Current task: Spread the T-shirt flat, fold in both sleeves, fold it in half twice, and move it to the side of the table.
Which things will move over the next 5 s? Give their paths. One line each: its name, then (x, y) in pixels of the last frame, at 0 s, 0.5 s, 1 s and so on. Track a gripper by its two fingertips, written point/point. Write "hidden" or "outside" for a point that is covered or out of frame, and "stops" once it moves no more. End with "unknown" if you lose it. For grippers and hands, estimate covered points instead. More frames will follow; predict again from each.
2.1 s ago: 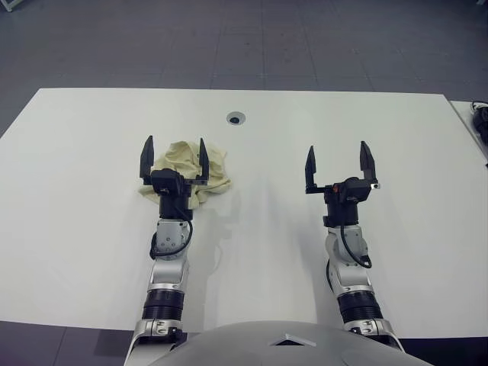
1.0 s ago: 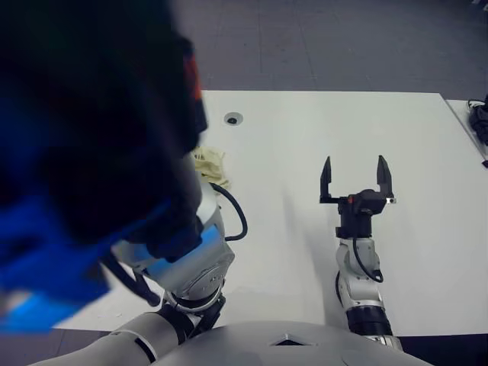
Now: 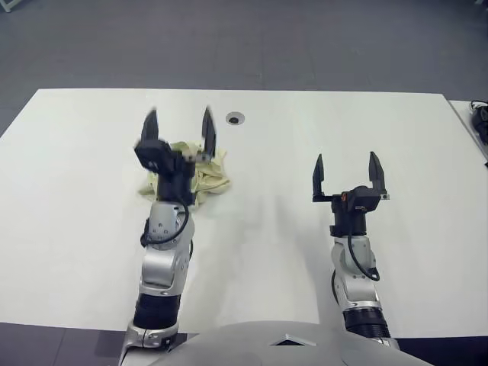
pale yellow T-shirt: (187, 175) (187, 175) (187, 175) (187, 175) (187, 175) (189, 175) (191, 176) (193, 177) (195, 175) stops
left gripper: (155, 108)/(208, 106) (150, 122)/(202, 122) (145, 136)/(196, 138) (98, 134)/(151, 127) (108, 139)/(160, 133) (109, 125)/(163, 129) (109, 111)/(167, 124) (109, 98)/(170, 119) (141, 125)/(187, 152) (172, 153)/(204, 185) (177, 162)/(195, 183)
right gripper: (320, 153)/(371, 151) (315, 153)/(365, 149) (310, 153)/(359, 148) (230, 168)/(253, 140) (208, 173)/(220, 156) (220, 172)/(227, 159) (231, 171)/(234, 161) (242, 169)/(241, 163) (242, 164)/(241, 157) (242, 158)/(241, 151) (244, 157)/(243, 151)

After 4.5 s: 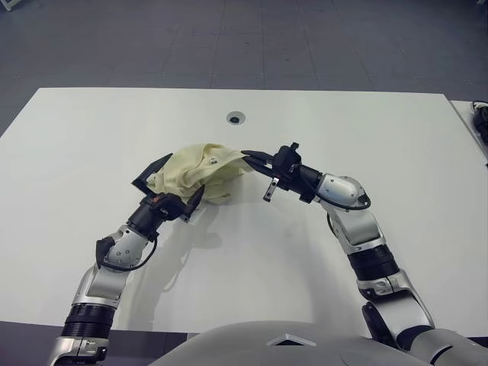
pale yellow T-shirt: (197, 174) (198, 176) (205, 177) (221, 179) (244, 172) (268, 138) (268, 86) (273, 60) (273, 100) (264, 161) (259, 192)
left gripper: (172, 153)/(204, 185) (177, 162)/(195, 183) (182, 165)/(190, 179) (190, 162)/(192, 173) (199, 144)/(198, 153) (207, 117)/(206, 125) outside outside (192, 88)/(190, 98) (199, 164)/(196, 173) (207, 224)/(202, 233)
right gripper: (242, 158)/(241, 151) (244, 157)/(243, 151) (255, 158)/(253, 152) (277, 160)/(277, 155) (309, 144)/(309, 138) (339, 111)/(341, 105) outside outside (356, 82)/(357, 75) (333, 156)/(333, 149) (314, 213)/(313, 207)

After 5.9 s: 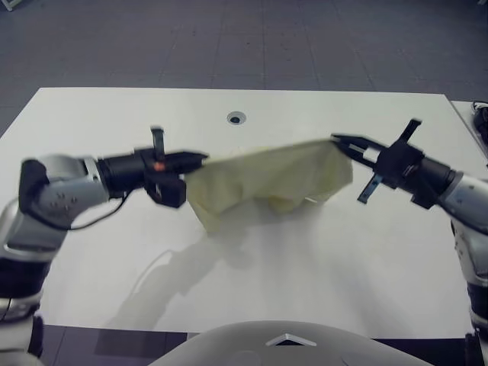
pale yellow T-shirt: (267, 181) (274, 155) (262, 231) (261, 234) (261, 238) (261, 238) (261, 238) (261, 238) (261, 238) (261, 238) (263, 241)
left gripper: (209, 156)/(204, 165) (223, 121)/(218, 130) (233, 296)/(226, 301) (225, 301)/(219, 307) (219, 303)/(210, 318) (214, 281)/(205, 316) (199, 228)/(202, 265) (188, 185)/(199, 224) (188, 186)/(199, 224) (189, 187)/(199, 226) (182, 192)/(193, 230)
right gripper: (332, 142)/(331, 135) (341, 117)/(339, 111) (305, 297)/(304, 293) (303, 304)/(300, 295) (312, 313)/(302, 281) (316, 269)/(319, 223) (324, 247)/(332, 208) (330, 230)/(342, 199) (330, 230)/(336, 213) (333, 230)/(338, 220) (347, 242)/(352, 238)

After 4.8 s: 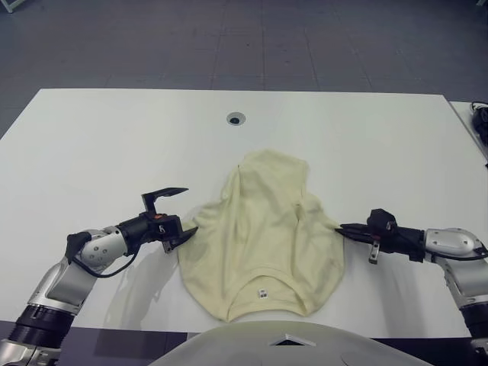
pale yellow T-shirt: (262, 238) (265, 246) (266, 256) stops
left gripper: (189, 188)/(198, 226) (175, 201)/(186, 240) (172, 211)/(182, 250) (169, 214)/(179, 253) (164, 216)/(175, 256) (165, 215)/(176, 254) (179, 198)/(193, 235) (197, 177)/(215, 213) (211, 170)/(229, 200) (221, 185)/(232, 203) (230, 199)/(234, 205)
right gripper: (334, 230)/(339, 225) (358, 265)/(364, 260) (365, 280)/(369, 275) (376, 288)/(381, 282) (378, 279)/(383, 274) (373, 277)/(377, 263) (355, 246)/(365, 229) (333, 207)/(353, 189) (317, 182)/(343, 164) (313, 179)/(338, 161) (308, 176)/(333, 158)

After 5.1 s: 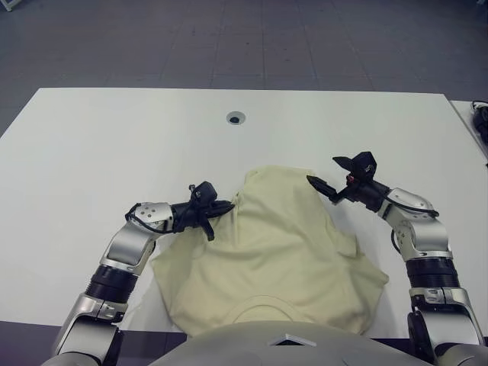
pale yellow T-shirt: (268, 258) (268, 256) (268, 255) (267, 253) (261, 250) (257, 249) (257, 250) (261, 248) stops
left gripper: (232, 202)/(235, 206) (227, 197)/(231, 200) (222, 192)/(226, 195) (215, 187)/(220, 190) (201, 186)/(206, 188) (192, 188)/(197, 190) (193, 195)/(199, 198) (199, 194)/(208, 201) (212, 187)/(224, 194) (225, 179)/(240, 187) (234, 171)/(246, 177)
right gripper: (307, 175)/(332, 158) (303, 176)/(325, 162) (299, 178)/(317, 167) (299, 179)/(314, 171) (315, 180)/(327, 177) (325, 186)/(336, 185) (326, 195)/(338, 193) (326, 198)/(337, 195) (325, 194)/(336, 192) (324, 190)/(335, 189) (323, 190)/(334, 188)

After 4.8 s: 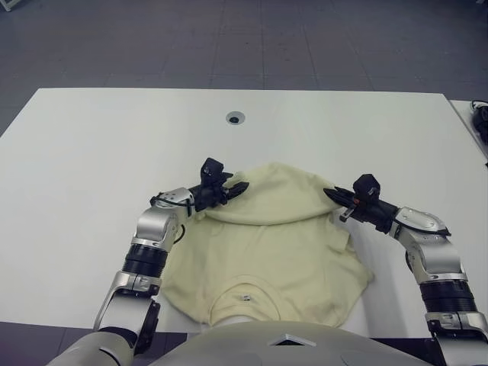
pale yellow T-shirt: (262, 247) (262, 247) (262, 247) (262, 247) (262, 247) (262, 247) (264, 238) (266, 226) (264, 223) stops
left gripper: (233, 175)/(249, 183) (235, 167)/(241, 170) (232, 163)/(238, 165) (231, 163)/(245, 170) (236, 170)/(245, 175) (239, 174)/(243, 177) (224, 155)/(227, 157) (205, 130)/(208, 131) (187, 130)/(202, 134) (176, 138)/(200, 150) (189, 171)/(212, 207)
right gripper: (323, 188)/(334, 187) (323, 192)/(334, 189) (323, 193)/(333, 191) (323, 193)/(333, 191) (323, 192)/(334, 191) (323, 192)/(333, 190) (321, 170)/(332, 168) (319, 143)/(329, 141) (319, 149)/(335, 140) (321, 167)/(342, 146) (329, 213)/(348, 176)

